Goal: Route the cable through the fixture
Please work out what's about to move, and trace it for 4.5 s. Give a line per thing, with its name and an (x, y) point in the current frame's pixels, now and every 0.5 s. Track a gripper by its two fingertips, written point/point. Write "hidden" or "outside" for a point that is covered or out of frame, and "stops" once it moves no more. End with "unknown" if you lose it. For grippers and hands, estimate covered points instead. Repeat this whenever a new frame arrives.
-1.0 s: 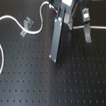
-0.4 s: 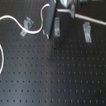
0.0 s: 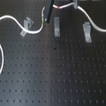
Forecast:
robot gripper: (76, 9)/(76, 7) (80, 10)/(80, 8) (79, 13)/(80, 11) (78, 16)/(79, 14) (77, 17)/(78, 15) (77, 17)/(78, 15) (78, 18)/(78, 16) (77, 19)/(78, 17) (76, 21)/(76, 19) (75, 23)/(76, 21)

